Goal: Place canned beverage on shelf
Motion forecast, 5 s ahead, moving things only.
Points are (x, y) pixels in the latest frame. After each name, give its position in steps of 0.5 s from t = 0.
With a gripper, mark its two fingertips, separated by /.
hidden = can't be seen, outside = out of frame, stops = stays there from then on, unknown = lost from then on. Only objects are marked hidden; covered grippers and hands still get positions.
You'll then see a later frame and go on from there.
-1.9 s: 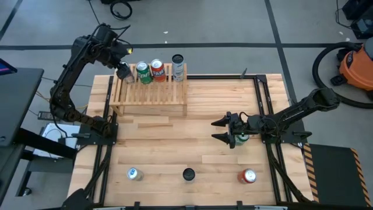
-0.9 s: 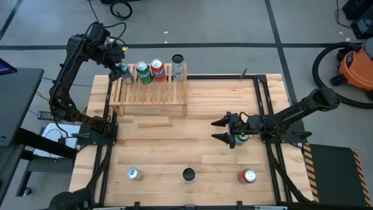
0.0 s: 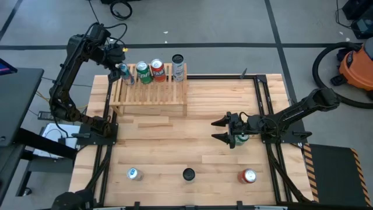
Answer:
robot's left gripper: (123, 65)/(125, 74) (122, 64)/(125, 74) (122, 61)/(126, 72) (121, 59)/(125, 70) (123, 55)/(130, 63) (119, 63)/(129, 66) (120, 63)/(130, 65) (116, 60)/(127, 62) (120, 62)/(130, 64) (118, 64)/(129, 67) (118, 64)/(127, 67)

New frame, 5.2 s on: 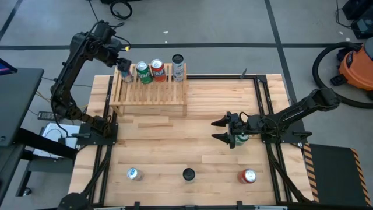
robot's left gripper: (119, 64)/(127, 68) (121, 64)/(127, 70) (123, 64)/(126, 72) (124, 65)/(126, 74) (123, 64)/(125, 73) (123, 66)/(124, 75) (124, 66)/(126, 75) (122, 64)/(125, 75) (121, 59)/(126, 70) (119, 54)/(126, 64) (130, 69)/(132, 80)

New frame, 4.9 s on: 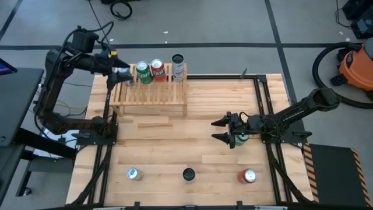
robot's left gripper: (130, 67)/(132, 78) (134, 83)/(134, 95) (135, 95)/(134, 107) (140, 103)/(137, 115) (148, 114)/(143, 127) (148, 126)/(141, 139) (147, 128)/(141, 141) (150, 122)/(146, 136) (152, 123)/(150, 136) stops
robot's right gripper: (211, 135)/(211, 124) (211, 135)/(211, 124) (211, 135)/(211, 124) (211, 129)/(211, 118) (208, 135)/(206, 122) (194, 159)/(192, 144) (197, 173)/(197, 158) (196, 184)/(196, 169) (192, 186)/(194, 171) (184, 183)/(189, 168) (183, 181)/(186, 170)

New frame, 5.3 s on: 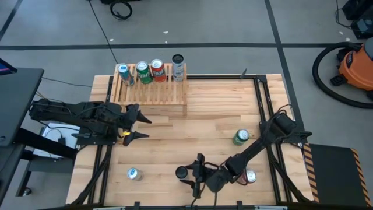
silver can with black lid: (182, 174) (174, 147) (176, 121) (178, 94) (178, 90) stops
robot's left gripper: (152, 123)/(149, 136) (151, 123)/(149, 136) (152, 123)/(149, 136) (154, 115)/(153, 128) (152, 104)/(154, 116) stops
robot's right gripper: (180, 179)/(182, 168) (173, 153)/(174, 141) (175, 117)/(175, 106) (177, 93)/(177, 83) (179, 87)/(180, 78) (176, 91)/(176, 82) (176, 91)/(177, 80) (176, 92)/(177, 79) (180, 91)/(180, 76) (199, 103)/(200, 88) (217, 124)/(221, 109)

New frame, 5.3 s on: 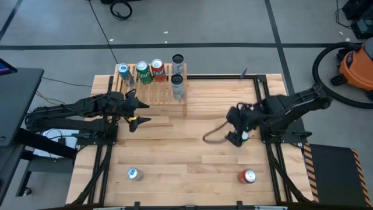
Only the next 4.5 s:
robot's right gripper: (225, 137)/(232, 124) (235, 166)/(243, 151) (249, 186)/(257, 171) (249, 184)/(258, 169) (246, 183)/(255, 168) (248, 182)/(257, 167) (248, 183)/(257, 168) (244, 183)/(253, 169) (244, 181)/(252, 170) (239, 180)/(248, 172)

